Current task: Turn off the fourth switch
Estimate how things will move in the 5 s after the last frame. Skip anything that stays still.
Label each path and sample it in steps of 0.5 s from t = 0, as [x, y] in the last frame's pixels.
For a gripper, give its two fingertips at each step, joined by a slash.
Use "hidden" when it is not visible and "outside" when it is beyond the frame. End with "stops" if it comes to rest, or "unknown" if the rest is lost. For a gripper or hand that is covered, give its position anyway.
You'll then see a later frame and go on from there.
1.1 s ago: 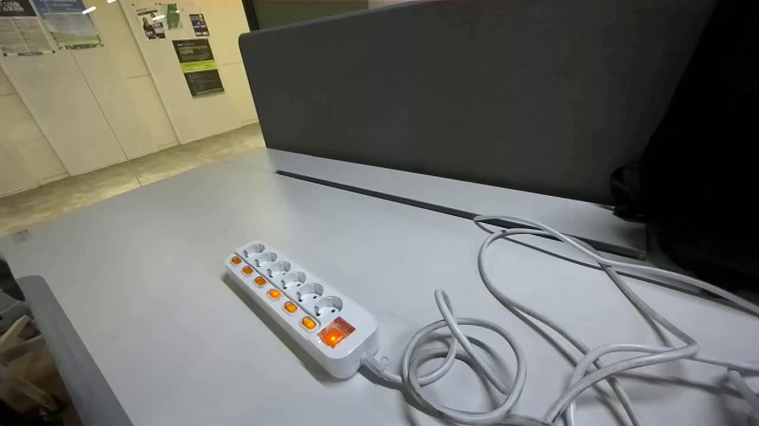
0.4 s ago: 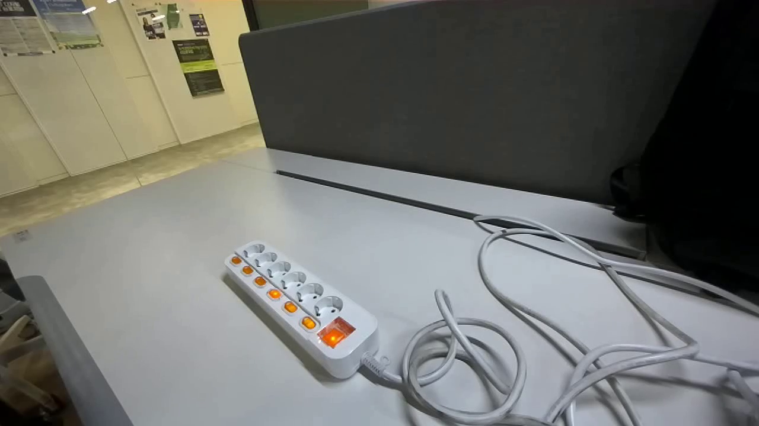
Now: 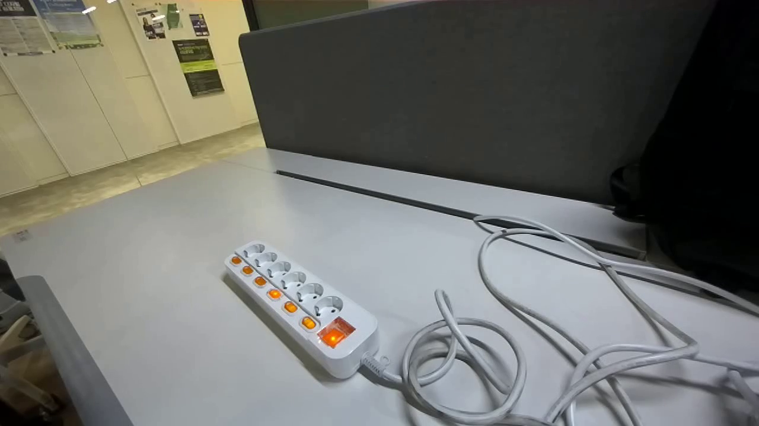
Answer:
gripper: outside [399, 128]/[251, 166] [356, 304]/[252, 308] [306, 342]/[245, 341] [277, 315]/[264, 315] [272, 300]/[271, 300] [271, 300]/[270, 300] [265, 295]/[264, 296] [266, 295]/[265, 295] [272, 297]/[271, 297] [275, 302]/[274, 302]

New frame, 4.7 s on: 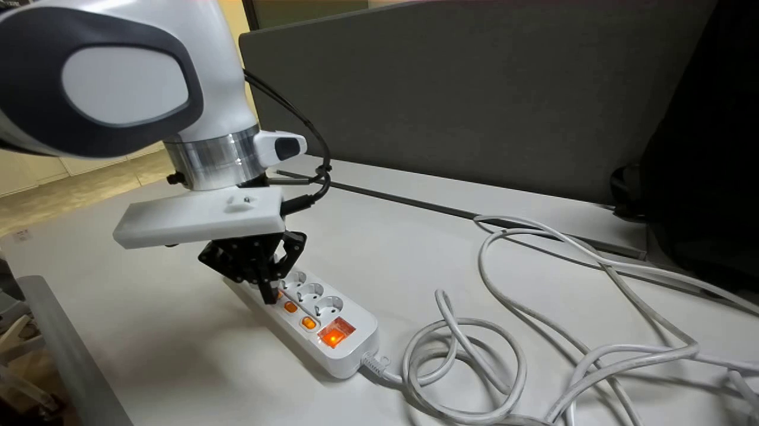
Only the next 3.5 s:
gripper: [273, 298]/[273, 298] [276, 301]/[275, 301] [275, 290]/[274, 290] [278, 278]/[277, 278] [285, 279]/[284, 279] [286, 281]/[286, 281] [283, 286]/[282, 286] [285, 291]/[284, 291]

